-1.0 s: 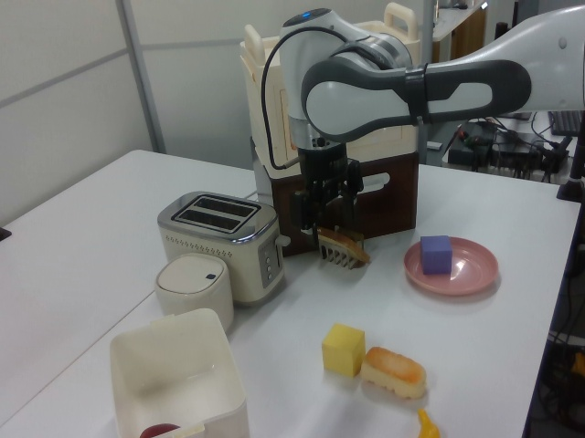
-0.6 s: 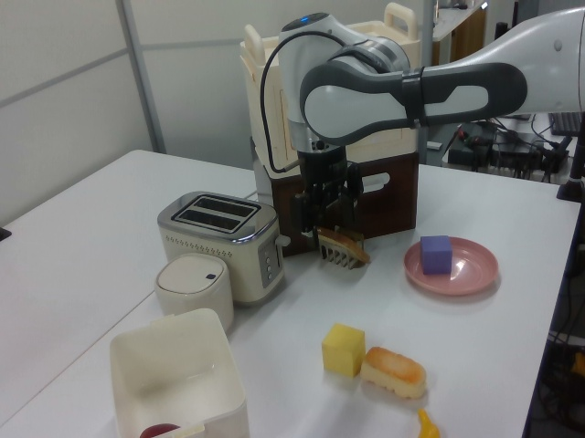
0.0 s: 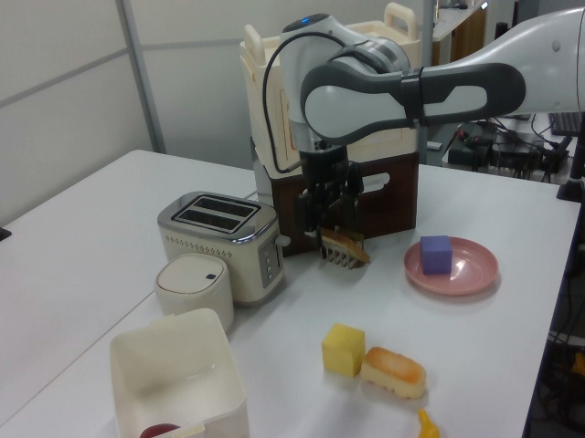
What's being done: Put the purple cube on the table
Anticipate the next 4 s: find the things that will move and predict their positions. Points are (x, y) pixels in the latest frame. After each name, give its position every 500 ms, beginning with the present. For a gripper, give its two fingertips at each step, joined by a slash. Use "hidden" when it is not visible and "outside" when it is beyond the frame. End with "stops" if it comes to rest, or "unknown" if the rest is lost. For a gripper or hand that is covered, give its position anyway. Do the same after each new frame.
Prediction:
purple cube: (436, 255) (436, 255) (436, 255) (436, 255) (437, 253) (421, 250) (372, 302) (374, 313) (374, 314)
gripper: (350, 220)/(319, 244) (395, 206)/(383, 227) (425, 217)/(425, 236) (430, 237)/(431, 258) (432, 243)/(433, 256) (411, 238)/(409, 251) (368, 290)/(362, 307) (361, 282)/(344, 310) (355, 244)/(334, 274)

